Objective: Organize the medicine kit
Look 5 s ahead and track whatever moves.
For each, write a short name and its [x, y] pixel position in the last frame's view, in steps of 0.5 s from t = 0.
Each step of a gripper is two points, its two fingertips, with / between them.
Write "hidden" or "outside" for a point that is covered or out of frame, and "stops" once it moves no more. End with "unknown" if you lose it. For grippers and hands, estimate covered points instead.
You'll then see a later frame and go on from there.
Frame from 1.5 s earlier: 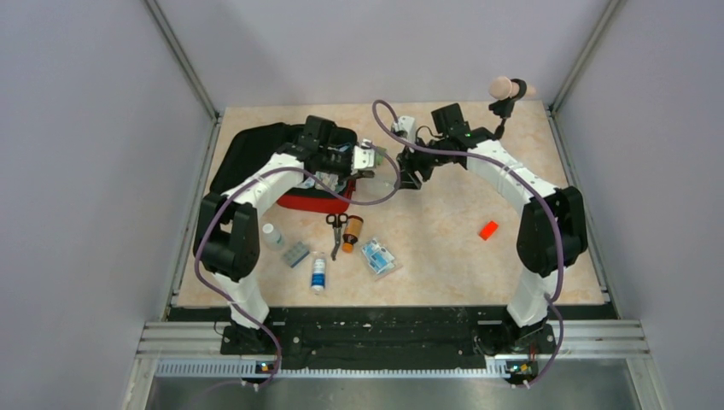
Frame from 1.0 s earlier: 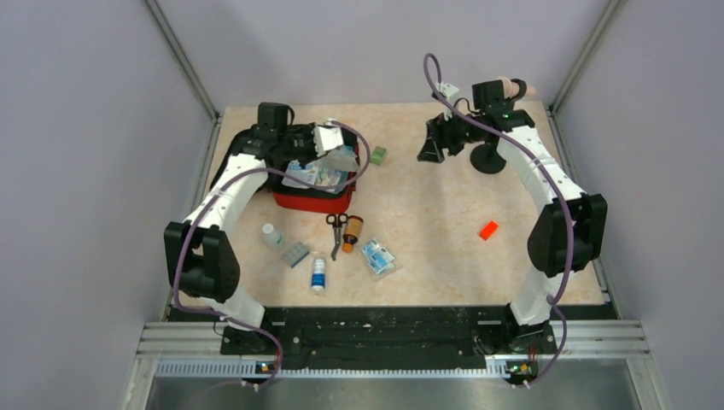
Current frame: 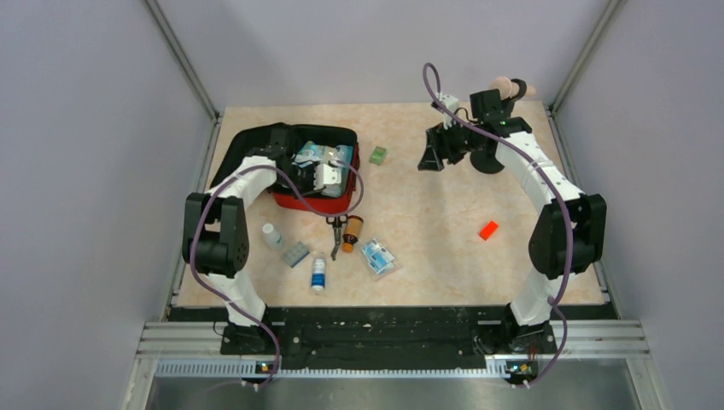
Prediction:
clear bag of blue and white sachets: [378, 257] [378, 257] [378, 257] [378, 257] [378, 257] [378, 257] [377, 255] [376, 252] [378, 246] [396, 220] [374, 167]
robot's left gripper: [321, 193]/[321, 193] [320, 190]/[320, 198] [325, 178]/[327, 189] [335, 189]/[350, 204] [314, 189]/[337, 199] [288, 170]/[311, 168] [281, 170]/[303, 161] [283, 174]/[302, 160] [279, 173]/[296, 160] [286, 173]/[303, 162] [329, 155]/[340, 155]
robot's right gripper: [419, 167]/[432, 158] [419, 168]/[432, 159] [419, 170]/[433, 161] [416, 175]/[430, 166] [395, 210]/[402, 201] [387, 218]/[394, 210] [385, 225]/[390, 218] [376, 242]/[380, 234] [377, 239]/[378, 238] [401, 200]/[401, 199] [373, 148]/[373, 147]

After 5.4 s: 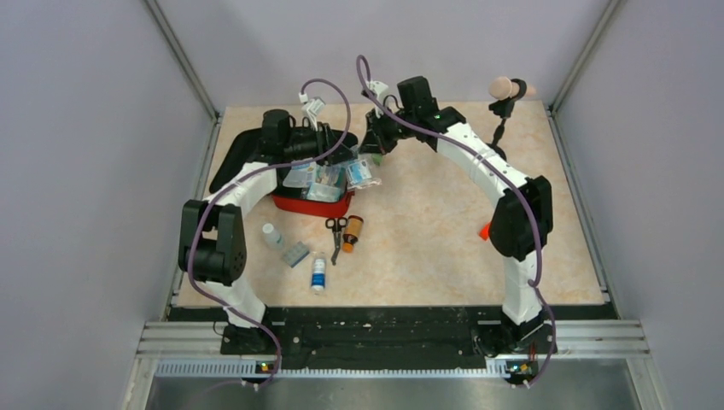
clear bag of blue and white sachets: [361, 172] [349, 162] [321, 145] [324, 159] [328, 169] stops
robot's left gripper: [352, 153]/[356, 154] [341, 147]/[341, 147] [307, 137]/[307, 137] [313, 156]/[313, 156] [314, 166]/[325, 159] [312, 144]/[328, 140] [327, 198]/[339, 205] [279, 188]/[302, 205] [251, 218]/[277, 225] [259, 228]/[277, 233] [268, 231]/[275, 233]
robot's right gripper: [359, 151]/[359, 151] [360, 151]/[370, 142] [391, 154]/[415, 138] [389, 158]/[412, 143] [388, 161]/[412, 146] [391, 170]/[413, 155] [392, 173]/[414, 158] [395, 179]/[417, 163] [392, 181]/[413, 166] stops

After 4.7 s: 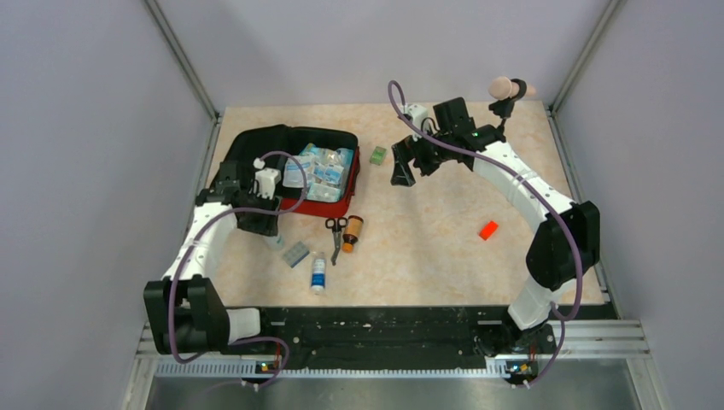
small white bottle with teal label: [273, 236] [283, 216] [295, 195] [303, 181] [299, 181] [291, 185] [288, 185] [299, 187] [296, 190] [290, 192] [290, 193]
robot's left gripper: [262, 229]/[276, 233] [270, 227]/[277, 229] [289, 187]/[296, 189] [302, 178]/[307, 177] [301, 172]/[306, 172] [289, 182]/[296, 182] [279, 179]/[286, 180] [295, 177]/[301, 177] [291, 189]/[297, 189] [276, 180]/[289, 183] [300, 165]/[310, 167]

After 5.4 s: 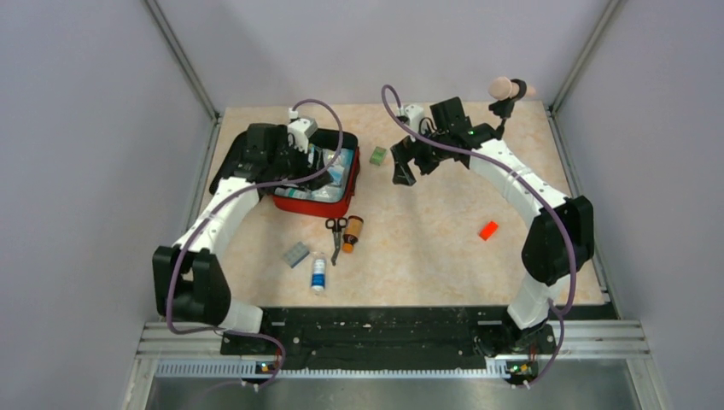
brown bottle with orange cap: [352, 233] [352, 233] [352, 233] [352, 233] [360, 223] [366, 204] [340, 173] [326, 173] [326, 189] [327, 195] [326, 198]
robot's left gripper: [317, 171]/[333, 178] [346, 208]/[358, 219] [348, 217]/[362, 226] [347, 221]/[361, 231] [361, 225]/[366, 230] [370, 189]/[373, 196] [336, 145]/[339, 153] [329, 175]/[328, 184] [336, 189]/[333, 198] [335, 192]/[332, 201] [329, 196]/[326, 204]
robot's right gripper: [395, 180]/[415, 163] [404, 167]/[427, 154] [408, 176]/[431, 163] [407, 178]/[430, 165] [408, 182]/[431, 169] [418, 181]/[442, 168] [425, 174]/[449, 160] stops

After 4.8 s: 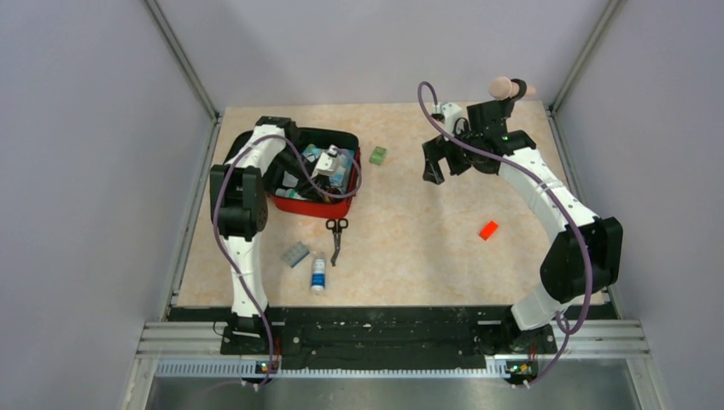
white bottle with blue label: [318, 272] [318, 272] [318, 272] [318, 272] [318, 272] [318, 272] [318, 271] [319, 253] [323, 212] [327, 182] [333, 165]
robot's left gripper: [331, 195]/[327, 203] [329, 197]/[325, 206] [331, 188]/[327, 202] [325, 182]/[331, 199] [310, 241]/[324, 241] [316, 255]/[331, 254] [316, 262]/[326, 262] [322, 249]/[322, 249] [326, 159]/[326, 159] [320, 144]/[320, 144] [329, 155]/[329, 155]
robot's right gripper: [425, 177]/[449, 162] [425, 179]/[448, 165] [424, 180]/[448, 165] [423, 180]/[446, 165] [419, 181]/[441, 169] [414, 182]/[435, 171] [413, 182]/[435, 171] [412, 176]/[433, 165] [412, 174]/[433, 163] [411, 168]/[433, 156] [407, 174]/[428, 162]

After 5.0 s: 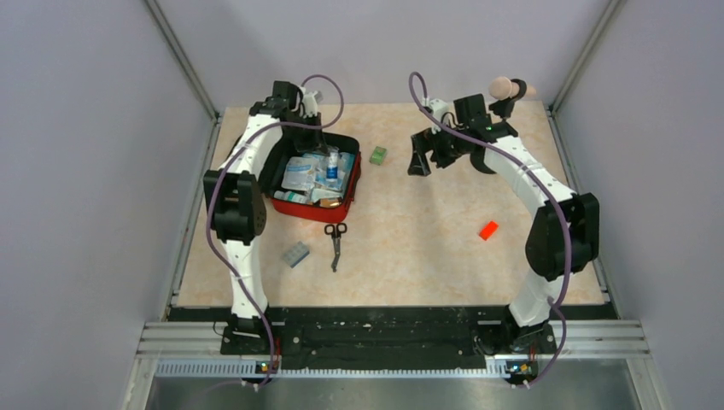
red medicine case with black lid: [285, 174] [285, 174] [285, 174] [288, 174] [298, 171] [305, 170] stops
clear bag with beige contents: [331, 170] [331, 170] [331, 170] [334, 168] [344, 162] [348, 159] stops
clear bag of blue and white sachets: [329, 179] [329, 179] [329, 179] [332, 178] [345, 172] [351, 169] stops
small white bottle with teal label: [288, 196] [288, 196] [288, 196] [293, 196] [310, 194] [319, 193] stops
brown bottle with orange cap: [326, 203] [326, 203] [326, 203] [331, 201] [349, 194] [358, 191] stops
white bottle with blue label: [333, 165] [337, 167] [341, 169] [346, 168] [359, 162] [364, 159] stops
black-handled scissors: [336, 245] [336, 245] [336, 245] [336, 245] [336, 245] [336, 245] [336, 245] [336, 245] [336, 245] [341, 246] [355, 250]
robot's left gripper: [328, 154]/[328, 154] [326, 162]/[335, 160] [245, 146]/[276, 140] [225, 187]/[248, 171] [245, 201]/[264, 186] [258, 191]/[278, 181] [301, 209]/[315, 208] [319, 226]/[330, 226] [328, 255]/[338, 257] [327, 267]/[339, 270] [336, 270]/[338, 270]
robot's right gripper: [409, 172]/[429, 160] [393, 175]/[413, 163] [355, 178]/[373, 165] [349, 179]/[365, 170] [363, 161]/[378, 152] [378, 157]/[398, 146] [400, 191]/[419, 179] [395, 188]/[415, 181] [397, 200]/[418, 196] [402, 207]/[422, 204] [401, 215]/[421, 210]

